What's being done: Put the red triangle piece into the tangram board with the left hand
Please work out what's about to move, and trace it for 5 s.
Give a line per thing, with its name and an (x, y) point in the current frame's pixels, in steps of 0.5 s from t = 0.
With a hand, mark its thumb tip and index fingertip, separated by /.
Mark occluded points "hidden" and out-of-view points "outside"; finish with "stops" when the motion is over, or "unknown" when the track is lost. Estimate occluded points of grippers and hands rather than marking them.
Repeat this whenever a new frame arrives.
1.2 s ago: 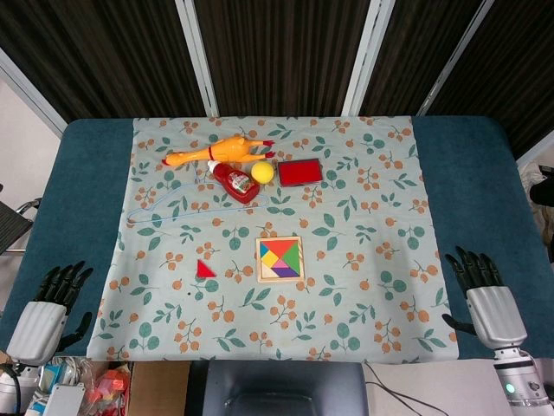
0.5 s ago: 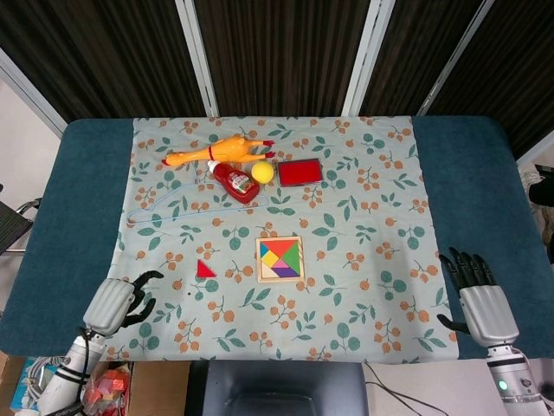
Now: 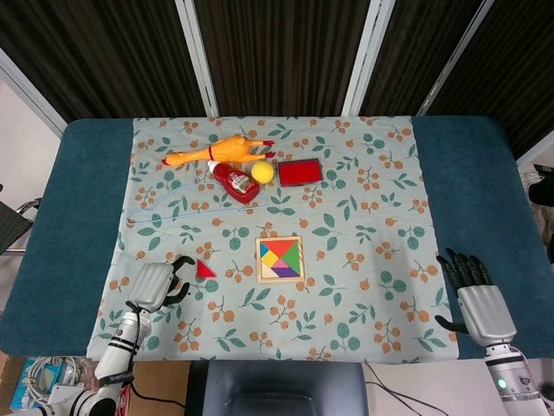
red triangle piece: (204, 270) (204, 270) (204, 270) (204, 270) (204, 270) (204, 270) (212, 266) (242, 265) (260, 271) (266, 271) (267, 271)
left robot hand: (188, 283)/(195, 263) (199, 281)/(205, 260) (201, 280)/(206, 263) (201, 279)/(206, 264) (203, 278)/(208, 265) (204, 277)/(207, 264) (211, 274)/(216, 260) (241, 273)/(246, 258) (259, 279)/(263, 264) (264, 279)/(269, 264) (267, 279)/(271, 264)

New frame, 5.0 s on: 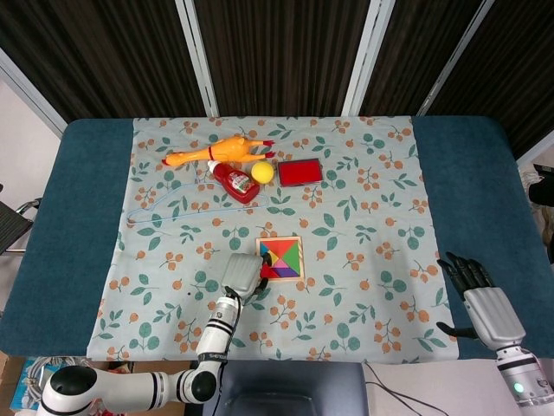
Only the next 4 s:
left robot hand: (267, 279)/(271, 264) (265, 279)/(270, 264) (265, 279)/(271, 264) (266, 278)/(271, 264) (265, 277)/(271, 261) (252, 276)/(258, 261) (251, 278)/(256, 263) (255, 280)/(260, 266) (251, 279)/(258, 260)

